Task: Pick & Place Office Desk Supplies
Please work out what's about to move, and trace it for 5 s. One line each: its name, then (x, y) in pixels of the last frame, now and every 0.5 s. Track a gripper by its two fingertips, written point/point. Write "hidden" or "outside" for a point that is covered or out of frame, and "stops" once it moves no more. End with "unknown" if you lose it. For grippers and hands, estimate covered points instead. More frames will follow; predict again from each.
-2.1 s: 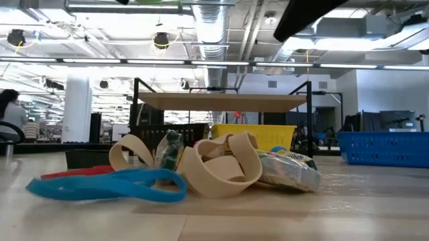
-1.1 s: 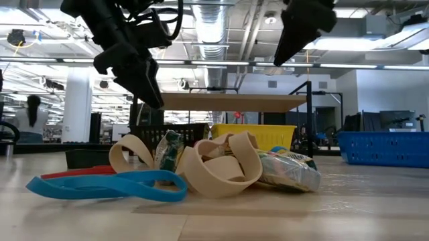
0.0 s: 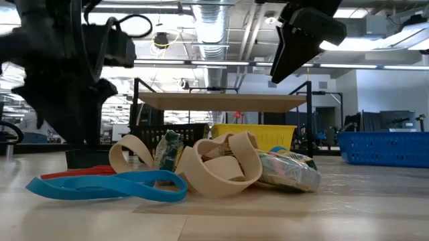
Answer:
wide black rubber band: (96, 159) (124, 78) (162, 27) (182, 11) (186, 13) (190, 15) (188, 16) (236, 96) (241, 75) (234, 104) hidden
robot's left gripper: (96, 147)/(81, 148) (126, 116)/(125, 116) (195, 5)/(195, 5) outside (228, 2)/(228, 2) outside (228, 4)/(227, 1) outside outside stops
robot's right gripper: (272, 82)/(271, 77) (269, 77)/(269, 70) (249, 20)/(252, 20) outside outside outside (243, 15)/(243, 15) (240, 100)/(240, 100) (246, 73)/(247, 78) (250, 107)/(254, 118) (245, 96)/(253, 103)

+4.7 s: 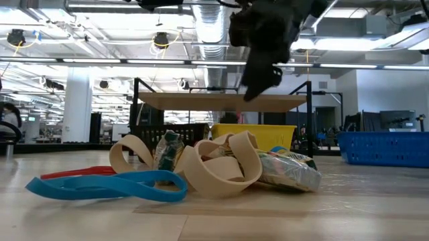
red rubber band: (86, 173) (86, 173) (86, 173) (87, 173) (109, 103) hidden hidden hidden (228, 5) (229, 4) (232, 14)
robot's left gripper: (184, 1)/outside (156, 13)/outside (119, 135)/(103, 130) (122, 186)/(95, 187) (104, 118)/(103, 118) outside outside outside outside outside outside
robot's right gripper: (242, 85)/(245, 99) (245, 71)/(248, 83) (266, 65)/(266, 69) (268, 64)/(267, 68) (263, 50)/(262, 57) outside outside outside (249, 19)/(254, 25) outside outside

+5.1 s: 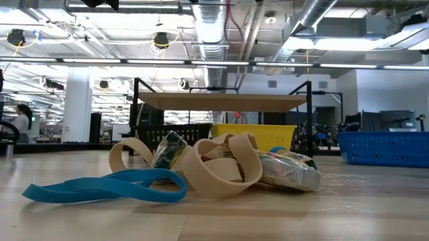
red rubber band: (232, 17) (239, 33) (247, 74) hidden hidden hidden hidden hidden hidden hidden hidden
wide beige rubber band: (149, 159) (149, 159) (149, 159) (149, 159) (150, 158) (152, 157) (163, 139) (186, 98) (209, 57) (221, 49) (215, 90)
robot's left gripper: outside outside outside (189, 46)/(179, 38) (149, 139)/(123, 139) (144, 162)/(103, 158) (138, 116)/(137, 116) outside outside outside (178, 20)/(170, 13)
robot's right gripper: outside (223, 3)/(223, 3) (238, 59)/(239, 61) (238, 49)/(239, 69) (244, 26)/(242, 51) (245, 26)/(243, 51) (245, 25)/(242, 50) (230, 2)/(227, 28) outside/(224, 25) (227, 25)/(227, 25) (235, 63)/(235, 65)

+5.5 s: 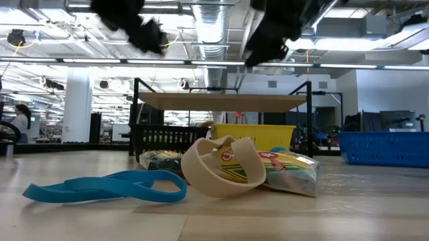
blue rubber band: (105, 188) (114, 186) (123, 183) (153, 13) hidden hidden (237, 7) (240, 5) (242, 6) (241, 9) hidden
blue rubber band: (104, 184) (111, 183) (117, 182) (117, 131) (127, 152) (129, 157) stops
robot's left gripper: (161, 58)/(147, 45) (104, 159)/(43, 150) (146, 203)/(100, 205) (169, 10)/(168, 10) outside outside (243, 7)/(243, 7) (243, 6)/(243, 6) outside (228, 8)/(227, 9) (194, 38)/(185, 32)
robot's right gripper: (246, 50)/(246, 65) (256, 4)/(255, 25) (254, 8)/(254, 28) outside/(246, 19) outside outside outside outside/(236, 10) (236, 5)/(239, 23) (242, 19)/(242, 19) (240, 68)/(240, 68)

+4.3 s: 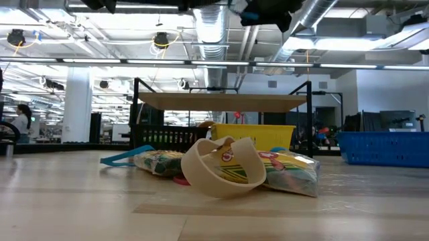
blue rubber band: (129, 157) (129, 157) (129, 157) (126, 151) (122, 142) (118, 132) (151, 51) (186, 11) (218, 9) (220, 13) (228, 65)
robot's left gripper: outside (204, 22)/(199, 21) (184, 41)/(174, 34) (142, 88)/(129, 80) (118, 156)/(99, 156) (116, 140)/(114, 140) outside outside outside outside (177, 28)/(166, 14)
robot's right gripper: (241, 18)/(242, 23) (244, 28)/(244, 28) (236, 107)/(236, 108) (239, 87)/(242, 100) (244, 51)/(245, 70) (244, 48)/(245, 69) (231, 3)/(226, 33) outside/(219, 15) outside/(225, 13) (228, 23)/(228, 23) (249, 95)/(249, 95)

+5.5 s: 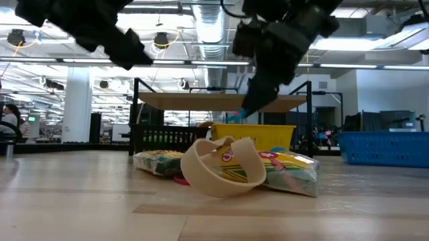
wide beige rubber band: (208, 131) (208, 131) (208, 131) (208, 131) (208, 131) (209, 131) (209, 131) (210, 131) (210, 120) (217, 103) (225, 95)
robot's left gripper: (152, 62)/(136, 49) (159, 96)/(145, 89) (171, 99)/(164, 96) (179, 107)/(173, 105) (190, 121)/(185, 119) (198, 140)/(195, 139) (202, 134)/(198, 131) (204, 129)/(204, 129) (206, 117)/(205, 117) (214, 67)/(214, 67) (233, 79)/(233, 79)
robot's right gripper: (242, 105)/(239, 116) (242, 81)/(240, 101) (238, 82)/(237, 99) (232, 77)/(232, 95) (229, 76)/(230, 93) (230, 76)/(230, 94) (231, 76)/(231, 94) (231, 77)/(231, 95) (233, 78)/(232, 96) (236, 81)/(236, 98) (249, 64)/(249, 82)

